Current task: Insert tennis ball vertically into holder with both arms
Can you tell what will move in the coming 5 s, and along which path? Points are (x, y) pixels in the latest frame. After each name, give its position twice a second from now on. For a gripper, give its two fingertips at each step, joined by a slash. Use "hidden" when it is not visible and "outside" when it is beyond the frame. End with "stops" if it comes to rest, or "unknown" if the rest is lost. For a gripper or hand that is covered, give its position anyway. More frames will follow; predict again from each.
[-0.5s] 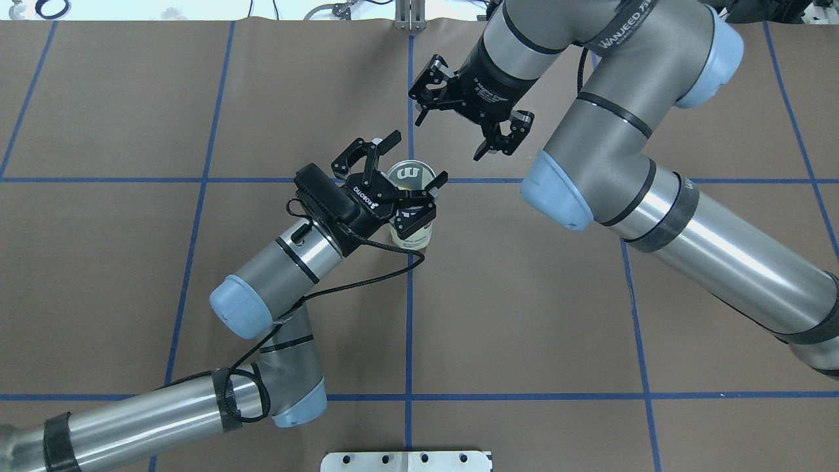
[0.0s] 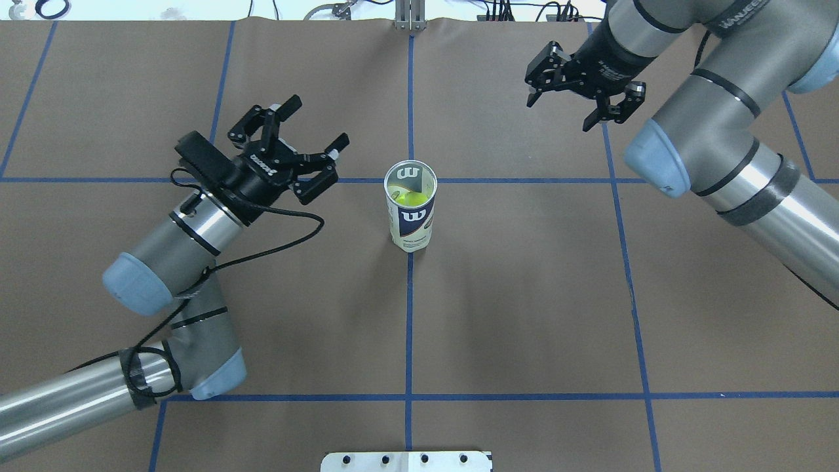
robot's left gripper: (302, 99)/(347, 135) (179, 103)/(222, 122) (73, 92)/(126, 106) outside/(46, 104) outside outside outside outside outside outside outside
robot's right gripper: (532, 104)/(582, 127) (634, 102)/(684, 111) (683, 104)/(734, 106) (723, 102)/(774, 100) (775, 109)/(824, 108) (815, 119)/outside (833, 134)/outside outside outside outside outside

